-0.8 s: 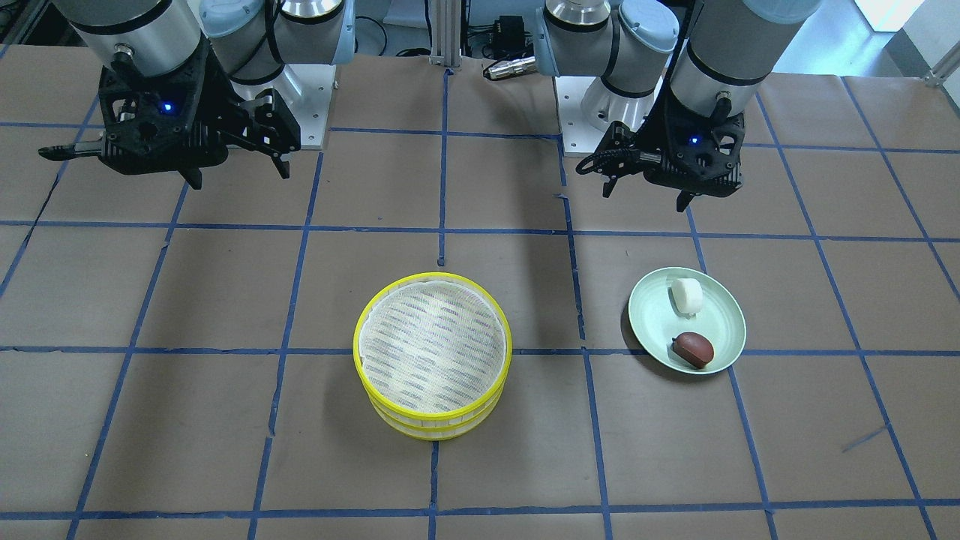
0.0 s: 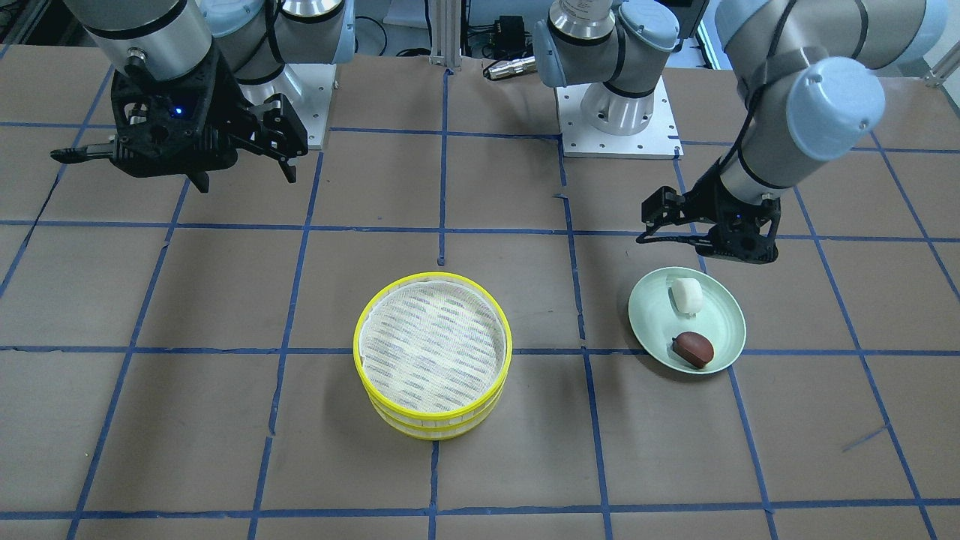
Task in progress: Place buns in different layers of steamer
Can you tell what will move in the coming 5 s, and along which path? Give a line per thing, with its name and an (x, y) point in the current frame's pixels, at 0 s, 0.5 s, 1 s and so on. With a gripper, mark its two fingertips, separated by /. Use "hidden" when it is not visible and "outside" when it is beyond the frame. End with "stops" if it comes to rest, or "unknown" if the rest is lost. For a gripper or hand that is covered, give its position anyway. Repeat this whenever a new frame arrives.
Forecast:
yellow-rimmed steamer layer: (432, 349) (432, 349) (431, 350) (429, 351) (387, 327) (324, 304) (255, 302) (253, 303) (272, 307) (334, 316) (398, 332)
white bun: (686, 295) hidden hidden hidden hidden (643, 278) hidden hidden (446, 391) (446, 391) hidden
robot's left gripper: (707, 238)/(650, 230) (718, 281)/(667, 276) (716, 303)/(670, 300) (696, 303)/(687, 303) (696, 286)/(690, 286) (606, 286)/(602, 286) (483, 353)/(479, 353) (465, 359)/(444, 360) (564, 367)/(507, 360) (706, 339)/(650, 324) (718, 338)/(668, 322)
robot's right gripper: (290, 182)/(210, 190) (346, 280)/(274, 285) (374, 350)/(313, 352) (364, 352)/(336, 353) (336, 327)/(331, 327) (224, 302)/(217, 303) (165, 317)/(158, 318) (165, 317)/(158, 318) (173, 313)/(166, 314) (242, 315)/(236, 316) (341, 330)/(335, 330)

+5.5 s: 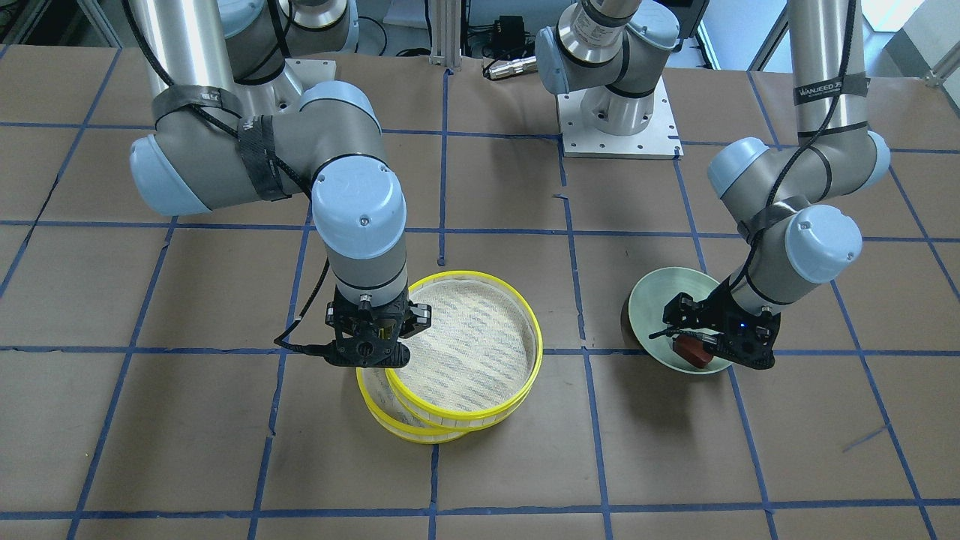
yellow-rimmed steamer layer: (462, 349) (429, 352) stops
brown bun: (691, 349) (691, 352) (647, 347) (597, 341) (552, 334) (507, 327) (483, 324) (480, 325) (478, 323) (477, 319) (476, 316)
robot's left gripper: (716, 347)/(669, 332) (708, 346)/(678, 338) (703, 340)/(694, 338) (600, 331)/(594, 331) (532, 322)/(525, 322) (499, 315)/(492, 314) (459, 323)/(452, 322) (478, 323)/(424, 317) (562, 301)/(500, 282) (649, 222)/(582, 211) (665, 204)/(597, 196)
robot's right gripper: (384, 341)/(379, 341) (350, 348)/(344, 348) (344, 346)/(339, 345) (352, 344)/(346, 344) (353, 344)/(348, 344) (364, 344)/(343, 342) (342, 323)/(275, 325) (277, 233)/(199, 238) (280, 196)/(200, 202) (279, 190)/(198, 195) (278, 192)/(198, 194)

